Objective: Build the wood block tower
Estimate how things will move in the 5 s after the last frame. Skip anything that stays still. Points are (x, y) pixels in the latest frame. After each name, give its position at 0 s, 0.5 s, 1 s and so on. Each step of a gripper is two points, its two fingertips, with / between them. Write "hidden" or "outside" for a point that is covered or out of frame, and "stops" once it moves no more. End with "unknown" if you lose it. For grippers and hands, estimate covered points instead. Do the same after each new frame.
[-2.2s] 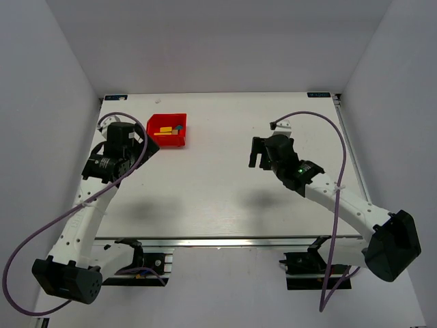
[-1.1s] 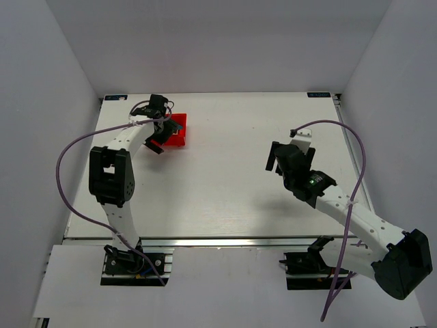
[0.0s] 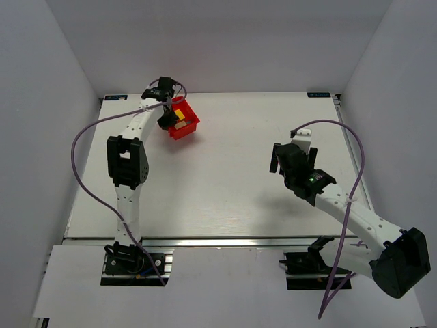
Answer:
red plastic bin: (181, 119) (172, 131) (171, 128) (173, 124) (177, 130) (179, 129) (182, 127) (185, 92) (159, 115) (144, 130) (144, 135)
short yellow block: (179, 114) (176, 133) hidden hidden hidden hidden (235, 158) stops
natural wood block: (180, 125) (169, 139) hidden hidden hidden hidden (255, 149) stops
teal roof-shaped block: (188, 122) hidden hidden hidden hidden hidden hidden (216, 137) stops
red cylinder block: hidden hidden hidden hidden hidden hidden (241, 187) (241, 197) (241, 205) (241, 213) (241, 221)
robot's left gripper: (167, 129)/(170, 128) (152, 131)/(154, 132) (159, 121)/(161, 123) (167, 115)/(167, 117) (173, 122)/(173, 124) (176, 125)/(176, 127) (176, 122)/(176, 125) (160, 93)/(162, 94) (136, 134)/(139, 135) (123, 134)/(136, 135) (119, 121)/(140, 120)
robot's right gripper: (279, 160)/(302, 163) (280, 163)/(303, 165) (283, 164)/(306, 166) (284, 164)/(307, 166) (284, 166)/(307, 167) (283, 166)/(306, 167) (282, 167)/(305, 168) (278, 166)/(302, 166) (267, 170)/(289, 167) (259, 173)/(280, 167) (238, 211)/(249, 194)

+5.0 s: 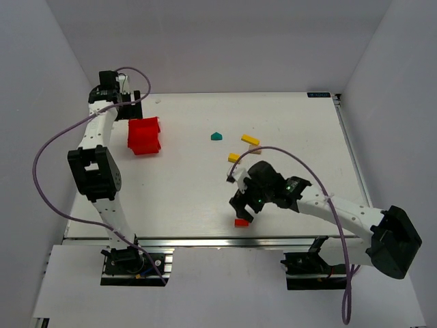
red cylinder block: (241, 222) (242, 226) hidden hidden hidden hidden hidden (249, 154) stops
robot's left gripper: (119, 119)/(140, 118) (121, 123)/(142, 117) (122, 131)/(143, 124) (125, 139)/(145, 128) (135, 151)/(152, 138) (132, 155)/(149, 141) (134, 154)/(152, 141) (138, 154)/(155, 142) (140, 153)/(157, 141) (140, 148)/(157, 136) (141, 149)/(158, 137)
robot's right gripper: (237, 215)/(247, 197) (243, 236)/(248, 218) (239, 226)/(241, 217) (242, 199)/(245, 195) (246, 163)/(250, 160) (242, 159)/(252, 150) (230, 157)/(238, 146) (232, 160)/(238, 151) (233, 157)/(239, 148) (242, 131)/(251, 123) (248, 144)/(253, 138)

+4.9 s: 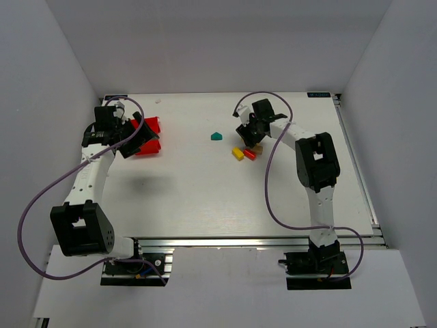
long yellow block: hidden (247, 138) (234, 139) (222, 165) (229, 165) stops
short yellow block: (238, 154) (238, 154) (238, 154) hidden hidden hidden (239, 153) (235, 153) (210, 160) (207, 159) (198, 159)
robot's left gripper: (141, 149)/(158, 137) (142, 150)/(159, 138) (151, 147)/(166, 136) (149, 156)/(165, 144) (147, 156)/(164, 145) (147, 156)/(163, 145) (147, 158)/(163, 146) (150, 156)/(166, 145) (195, 157)/(208, 151) (205, 158)/(213, 155) (194, 152)/(200, 150)
robot's right gripper: (247, 144)/(254, 137) (248, 138)/(251, 134) (231, 141)/(233, 136) (224, 168)/(227, 163) (224, 169)/(232, 159) (233, 156)/(242, 147) (234, 154)/(240, 147) (233, 155)/(237, 151) (208, 161)/(210, 156) (207, 158)/(209, 153) (211, 158)/(219, 145)

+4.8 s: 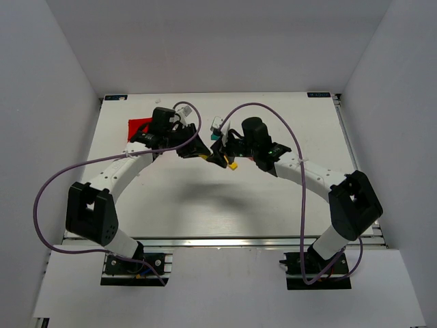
short yellow block: (205, 156) (184, 164) (184, 166) (183, 169) stops
natural wood block: hidden hidden hidden hidden (257, 150) (257, 150) (257, 150) (257, 150) (257, 150) (254, 149) (242, 152)
red cylinder block: (249, 154) (249, 154) (249, 154) (249, 154) (249, 154) (249, 154) (249, 154) (249, 154) (249, 154) (249, 156) (247, 166)
robot's left gripper: (205, 154)/(210, 152) (182, 161)/(188, 160) (181, 163)/(188, 163) (180, 167)/(187, 168) (176, 168)/(192, 168) (177, 166)/(192, 166) (181, 165)/(196, 165) (175, 158)/(196, 158) (170, 147)/(192, 145) (178, 146)/(199, 144) (208, 146)/(223, 146)
robot's right gripper: (206, 159)/(211, 148) (236, 158)/(251, 147) (245, 154)/(263, 145) (249, 155)/(266, 146) (251, 154)/(268, 145) (259, 150)/(277, 141) (262, 150)/(279, 141) (262, 153)/(277, 142) (258, 151)/(265, 140) (258, 153)/(260, 149) (239, 152)/(241, 147)

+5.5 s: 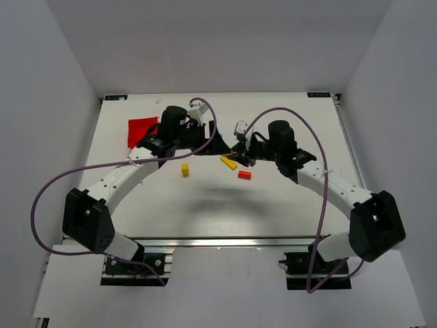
natural wood block: (231, 154) (227, 155) (212, 157) (196, 158) (193, 157) (193, 159) (194, 160) (195, 161) stops
red cylinder block: (244, 175) (242, 186) (240, 197) hidden (246, 195) (243, 182) hidden (251, 171) (251, 171) (247, 173) (246, 174)
robot's left gripper: (218, 150)/(231, 150) (221, 150)/(226, 150) (208, 155)/(214, 155) (189, 155)/(196, 154) (187, 154)/(193, 153) (187, 155)/(194, 154) (189, 157)/(196, 156) (190, 157)/(197, 157) (191, 157)/(198, 157) stops
robot's right gripper: (228, 156)/(230, 150) (227, 157)/(229, 151) (229, 175)/(237, 156) (234, 212)/(240, 194) (239, 195)/(242, 191) (235, 174)/(240, 167) (231, 174)/(244, 159) (246, 173)/(261, 163) (244, 176)/(259, 167) (245, 175)/(260, 167) (241, 168)/(255, 158)

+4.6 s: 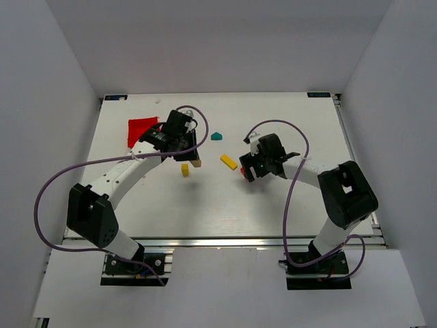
natural wood block: (196, 162) (198, 162) (198, 164) (198, 166) (197, 167) (197, 169) stops
robot's left gripper: (191, 158)/(198, 158) (195, 158)/(201, 158) (195, 161)/(201, 161) (196, 163)/(202, 163) (194, 165)/(201, 165) (194, 165)/(200, 166) (194, 167)/(200, 168) (194, 167)/(200, 168) (192, 168)/(202, 168) (190, 163)/(206, 164) (165, 156)/(187, 150)
robot's right gripper: (245, 176)/(260, 167) (240, 165)/(255, 155) (241, 164)/(256, 154) (243, 164)/(259, 154) (244, 163)/(260, 153) (244, 163)/(261, 153) (245, 163)/(261, 154) (245, 164)/(261, 154) (245, 164)/(261, 154) (244, 166)/(259, 155) (223, 177)/(234, 161)

